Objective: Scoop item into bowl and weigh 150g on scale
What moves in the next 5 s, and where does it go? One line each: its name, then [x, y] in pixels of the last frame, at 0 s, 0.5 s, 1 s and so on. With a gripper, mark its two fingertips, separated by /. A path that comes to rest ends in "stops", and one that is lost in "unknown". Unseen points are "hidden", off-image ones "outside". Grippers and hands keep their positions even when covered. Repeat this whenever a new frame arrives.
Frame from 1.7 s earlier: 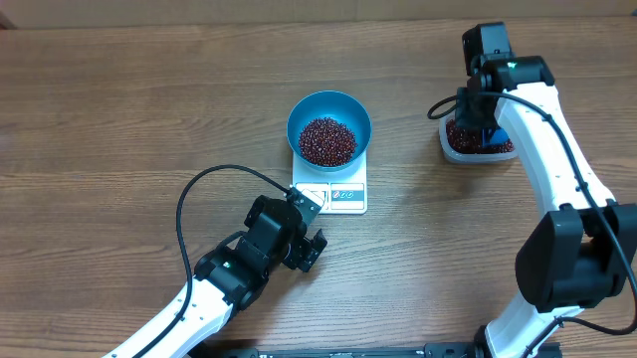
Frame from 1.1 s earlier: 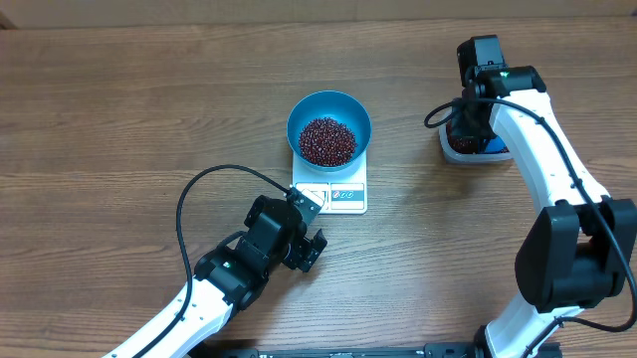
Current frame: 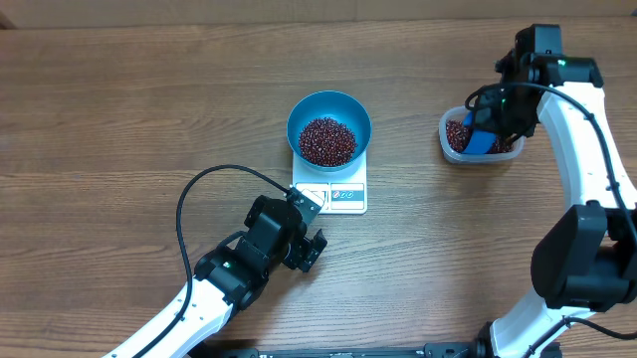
blue scoop: [482, 135] [492, 131] [490, 132] [486, 135] [482, 136] [482, 133] [486, 130] [492, 125] [481, 99] [405, 89] [380, 90]
robot's right gripper: [480, 124]/[480, 124] [501, 123]/[501, 123] [487, 124]/[487, 124] [489, 127]/[489, 127] [471, 130]/[471, 130] [489, 127]/[489, 127] [501, 127]/[501, 127] [513, 128]/[513, 128] [509, 90]/[509, 90] [421, 81]/[421, 81] [361, 93]/[361, 93]

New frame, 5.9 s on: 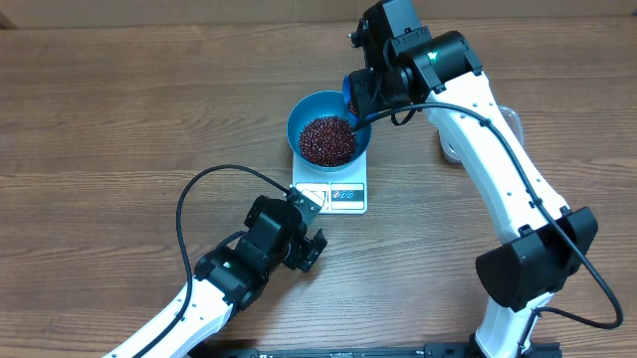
blue scoop: [357, 97] [358, 98] [358, 110] [354, 109] [350, 108] [349, 108] [349, 108] [352, 109] [355, 109] stops
robot's right gripper: [366, 95]/[366, 95] [366, 95]/[366, 95] [358, 101]/[358, 101] [354, 105]/[354, 105] [355, 105]/[356, 105] [356, 105]/[356, 105] [356, 105]/[356, 105] [358, 105]/[358, 105] stops

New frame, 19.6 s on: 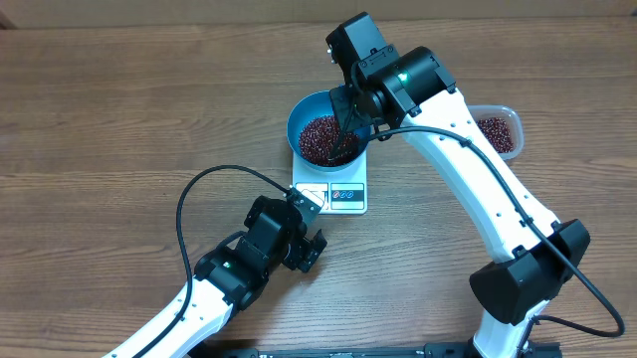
blue scoop: [356, 117] [347, 118] [342, 110] [383, 82] [462, 81] [507, 107] [512, 122] [494, 116] [481, 116] [481, 138] [476, 142]
robot's right gripper: [357, 107]/[357, 107] [347, 112]/[347, 112] [353, 104]/[353, 104] [382, 75]/[382, 75] [490, 72]/[490, 72] [529, 107]/[529, 107] [505, 109]/[505, 109] [497, 102]/[497, 102] [479, 101]/[479, 101] [475, 112]/[492, 131] [468, 152]/[510, 180]

